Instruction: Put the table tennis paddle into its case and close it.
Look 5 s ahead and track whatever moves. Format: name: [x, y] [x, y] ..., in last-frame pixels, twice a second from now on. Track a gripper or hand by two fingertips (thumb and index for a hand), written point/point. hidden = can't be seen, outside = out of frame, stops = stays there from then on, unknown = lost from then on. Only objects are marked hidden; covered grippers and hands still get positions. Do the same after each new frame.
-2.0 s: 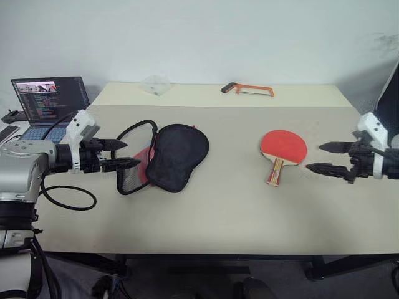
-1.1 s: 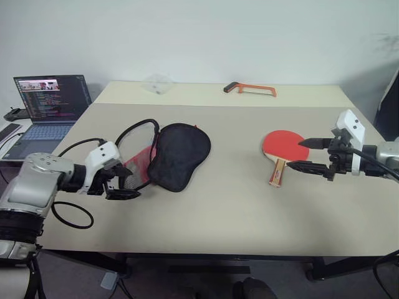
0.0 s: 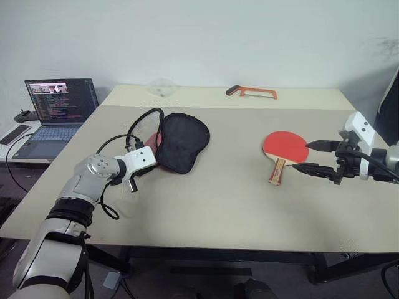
red table tennis paddle: [284, 152] [285, 152] [285, 152] [283, 151] [280, 150] [278, 149] stops
black and red paddle case: [168, 143] [171, 142] [172, 143] [171, 146] [168, 148] [164, 150] [166, 150] [184, 143] [200, 144] [208, 140] [207, 134]
blue and white plush keychain: hidden hidden hidden hidden hidden hidden hidden [165, 147] [169, 144] [171, 142] [171, 138]
left gripper: [143, 151]/[158, 163] [151, 155]/[163, 168] [160, 161]/[169, 175] [160, 165]/[167, 180] [143, 164]/[149, 180] [125, 164]/[132, 181] [115, 162]/[122, 180] [118, 160]/[125, 178] [129, 158]/[135, 176] [136, 157]/[141, 175] [137, 158]/[143, 176]
right gripper: [305, 146]/[291, 166] [285, 147]/[270, 165] [260, 148]/[244, 164] [237, 151]/[221, 165] [219, 151]/[206, 163] [201, 151]/[191, 160] [192, 150]/[185, 156] [212, 144]/[209, 147] [224, 152]/[221, 156] [228, 152]/[225, 155] [226, 145]/[223, 148]

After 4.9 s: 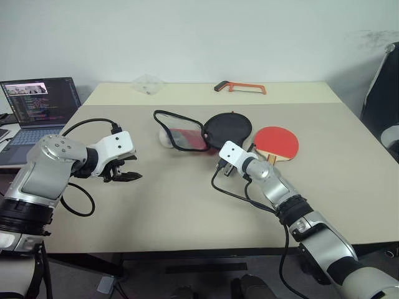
red table tennis paddle: [275, 148] [275, 148] [275, 148] [275, 148] [274, 147] [272, 146] [272, 145] [271, 112] [227, 124] [216, 126] [220, 132]
black and red paddle case: [207, 133] [209, 139] [209, 141] [209, 141] [208, 141] [207, 140] [206, 140] [197, 141] stops
blue and white plush keychain: [170, 138] [173, 141] [173, 141] [173, 141] [172, 141] [171, 141] [171, 141] [162, 143] stops
right gripper: [224, 143]/[221, 146] [231, 151]/[228, 154] [237, 154]/[228, 161] [265, 141]/[259, 156] [267, 145]/[262, 156] [270, 150]/[264, 155] [272, 153]/[267, 154] [274, 123]/[267, 124] [233, 135]/[227, 136] [223, 137]/[217, 138] [225, 141]/[218, 143]

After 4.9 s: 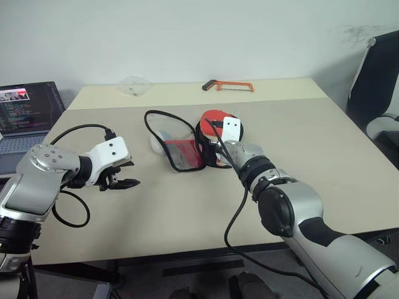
red table tennis paddle: [220, 131] [221, 135] [229, 135] [229, 135] [229, 135] [231, 135] [232, 135] [230, 135] [222, 135] stops
black and red paddle case: [197, 141] [197, 141] [206, 140] [206, 140] [207, 139] [222, 139] [231, 139] [229, 139] [222, 139] stops
blue and white plush keychain: [162, 143] [162, 143] [171, 141] [171, 141] [172, 141] [173, 140] [174, 140] [173, 140] [168, 141] stops
left gripper: [135, 164]/[140, 183] [133, 163]/[140, 181] [133, 159]/[140, 178] [155, 157]/[159, 168] [176, 153]/[180, 160] [212, 137]/[217, 142] [203, 129]/[210, 139] [165, 141]/[176, 158] [159, 153]/[173, 173] stops
right gripper: [224, 141]/[219, 143] [228, 141]/[216, 146] [248, 118]/[233, 131] [257, 123]/[240, 139] [261, 126]/[244, 144] [270, 129]/[251, 147] [262, 140]/[254, 151] [241, 149]/[249, 158] [223, 150]/[233, 160] [219, 151]/[224, 158] [221, 153]/[223, 158]

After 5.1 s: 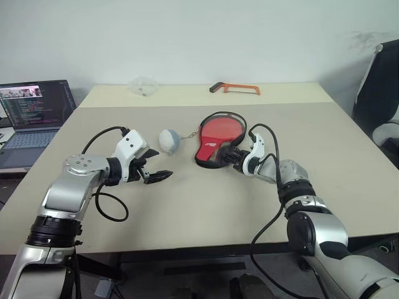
red table tennis paddle: [221, 135] [225, 161] [223, 186] stops
black and red paddle case: [220, 139] [225, 168] [223, 193] [221, 197] stops
blue and white plush keychain: [170, 141] [175, 141] [174, 144] [176, 146] [177, 146] [178, 146] [179, 146] [180, 146] [192, 133] [217, 129] [235, 133]
left gripper: [160, 153]/[173, 172] [160, 153]/[173, 173] [164, 152]/[176, 172] [165, 151]/[176, 171] [164, 151]/[176, 171] [158, 131]/[175, 148] [166, 135]/[181, 148] [173, 139]/[187, 148] [189, 130]/[202, 137] [212, 126]/[226, 133] [229, 129]/[242, 137]
right gripper: [221, 153]/[223, 158] [234, 190]/[235, 194] [236, 219]/[237, 223] [234, 224]/[236, 227] [247, 221]/[257, 212] [232, 150]/[214, 161] [230, 159]/[213, 171] [228, 169]/[211, 181] [227, 176]/[210, 190] [225, 182]/[209, 196] [223, 185]/[208, 198]
human hand on the left: outside outside outside outside outside outside outside outside outside [12, 149]/[9, 119] [14, 156]/[16, 126]

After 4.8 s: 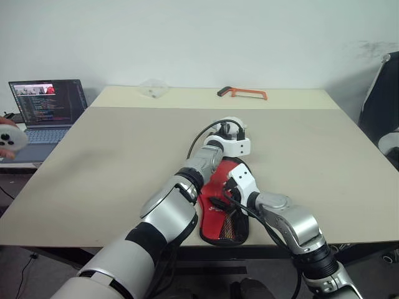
red table tennis paddle: [221, 188] [221, 188] [221, 188] [221, 188] [221, 188] [221, 188] [221, 188] [224, 188] [225, 189] [227, 190] [229, 190]
blue and white plush keychain: [230, 128] [242, 140] [249, 145] [252, 141] [253, 141] [252, 141] [250, 142] [257, 140] [271, 163] [272, 212] [266, 267]
left gripper: [224, 125]/[238, 131] [238, 135]/[247, 145] [236, 134]/[246, 151] [209, 120]/[225, 136] [206, 130]/[224, 144] [221, 154]/[238, 170] [226, 165]/[243, 181] [225, 166]/[242, 182] [222, 166]/[239, 180] [218, 165]/[236, 179] [218, 164]/[235, 178]
right gripper: [224, 184]/[208, 198] [222, 185]/[207, 198] [221, 183]/[205, 197] [226, 182]/[209, 196] [244, 163]/[226, 175] [266, 133]/[248, 137] [262, 131]/[247, 135] [262, 134]/[251, 140] [276, 159]/[270, 166] [278, 205]/[276, 216] [274, 253]/[272, 268]

